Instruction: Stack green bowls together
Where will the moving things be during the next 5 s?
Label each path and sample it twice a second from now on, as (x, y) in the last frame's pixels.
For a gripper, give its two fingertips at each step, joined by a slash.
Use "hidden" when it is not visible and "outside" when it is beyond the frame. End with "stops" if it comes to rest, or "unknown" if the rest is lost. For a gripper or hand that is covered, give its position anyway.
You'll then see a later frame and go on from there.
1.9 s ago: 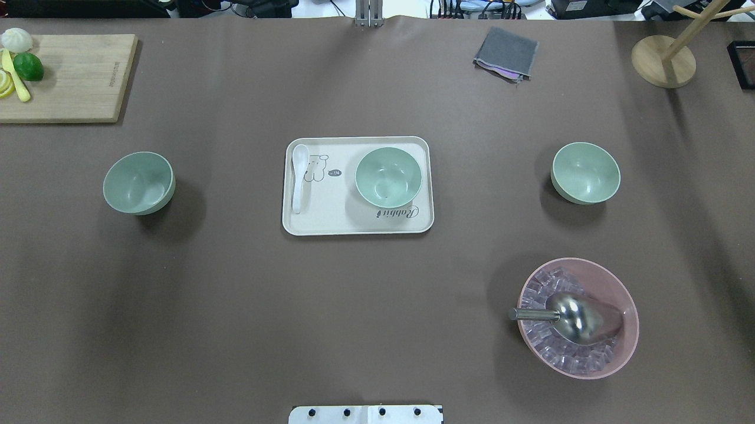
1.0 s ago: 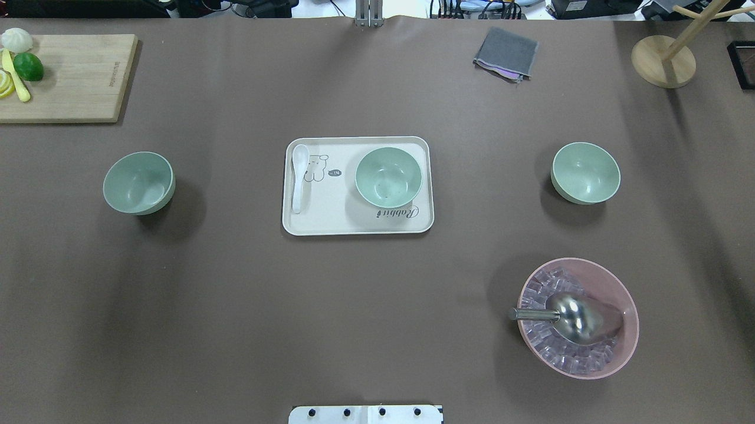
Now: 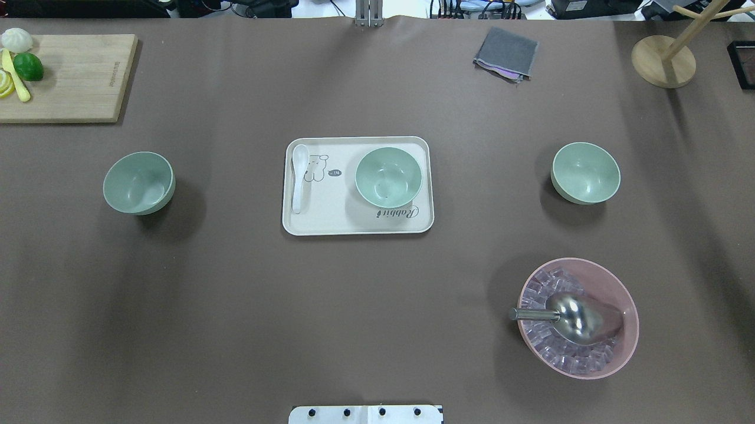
green bowl: (139, 184) (139, 184) (139, 184) (139, 184) (139, 184) (143, 185) (137, 175) (166, 133) (209, 125) (253, 117) (273, 113)
robot's left gripper: outside outside (54, 123)/(96, 129) (89, 149)/(131, 156) (101, 165)/(140, 172) (116, 183)/(131, 186) (107, 176)/(110, 176) (141, 142)/(144, 141) (215, 130)/(217, 129) (240, 131)/(242, 129) (242, 130)/(245, 129)
robot's right gripper: outside outside (754, 142)/outside (741, 141)/outside (733, 139)/outside (729, 139)/outside (707, 131)/(753, 129) (633, 131)/(678, 128) (601, 148)/(644, 141) (601, 165)/(641, 157) (603, 173)/(627, 168)

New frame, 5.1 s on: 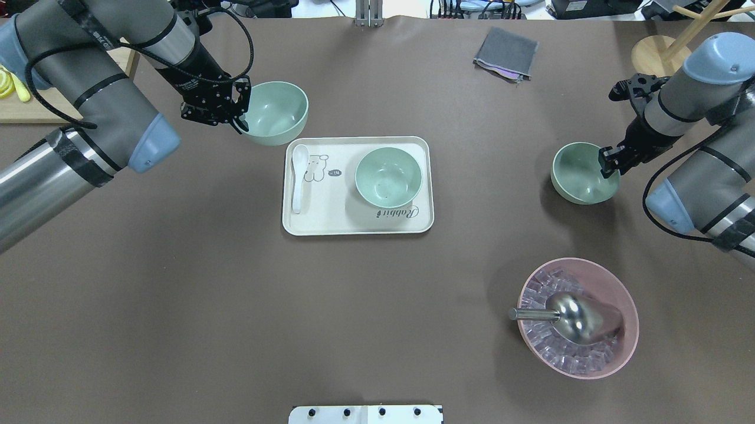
green bowl: (274, 113) (278, 114) (314, 123) (353, 133) (375, 141) (388, 147) (393, 152) (394, 157) (392, 169) stops
green bowl: (585, 173) (576, 160) (577, 145) (580, 129) (582, 123) (582, 123) (582, 122) (582, 122) (582, 122) (578, 119) (573, 113)
robot's left gripper: (243, 130)/(245, 129) (246, 130)/(248, 129) (264, 139)/(267, 138) (317, 151)/(319, 150) (355, 159)/(358, 157) (361, 165)/(363, 164) (363, 168)/(365, 167) (364, 173)/(367, 172) (363, 175)/(369, 173) (346, 181)/(381, 163) (342, 176)/(379, 157)
robot's right gripper: (604, 173)/(621, 170) (605, 159)/(607, 159) (609, 137)/(610, 137) (610, 126)/(612, 126) (610, 126)/(612, 126) (610, 125)/(612, 125) (610, 125)/(612, 125) (610, 125)/(612, 125) (610, 125)/(612, 126) (610, 125)/(611, 125) (602, 116)/(604, 116)

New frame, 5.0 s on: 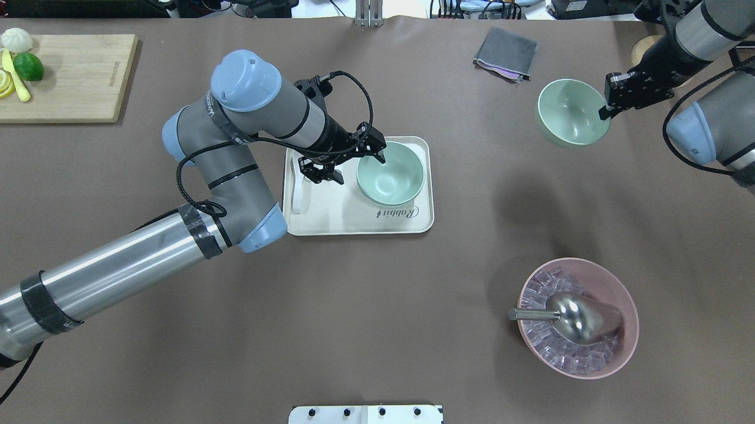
green bowl: (573, 113) (530, 98) (460, 118) (425, 137) (408, 147) (402, 152) (397, 157) (396, 158) (394, 164) stops
robot's left gripper: (342, 176)/(379, 157) (293, 134)/(332, 112) (188, 94)/(225, 69) (147, 86)/(184, 60) (146, 89)/(183, 63) (146, 90)/(183, 64) (147, 91)/(183, 66) (146, 92)/(183, 67) (146, 93)/(183, 68) (146, 93)/(183, 68) (108, 79)/(145, 59)
robot's right gripper: (602, 115)/(603, 116) (564, 102)/(566, 103) (492, 123)/(494, 123) (456, 138)/(457, 138) (440, 148)/(441, 148) (430, 153)/(432, 153) (430, 157)/(431, 157) (429, 157)/(431, 157) (424, 157)/(437, 157) (415, 150)/(453, 152) (440, 121)/(481, 131)

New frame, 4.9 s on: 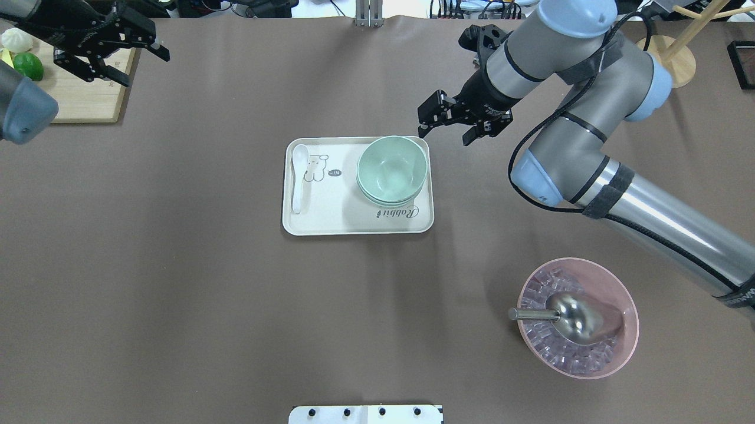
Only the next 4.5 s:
robot's left gripper: (127, 81)/(164, 59) (22, 79)/(63, 73) outside outside outside outside stops
robot's right gripper: (426, 132)/(466, 139) (511, 99)/(556, 110) (639, 117)/(686, 112) (743, 144)/outside outside outside stops

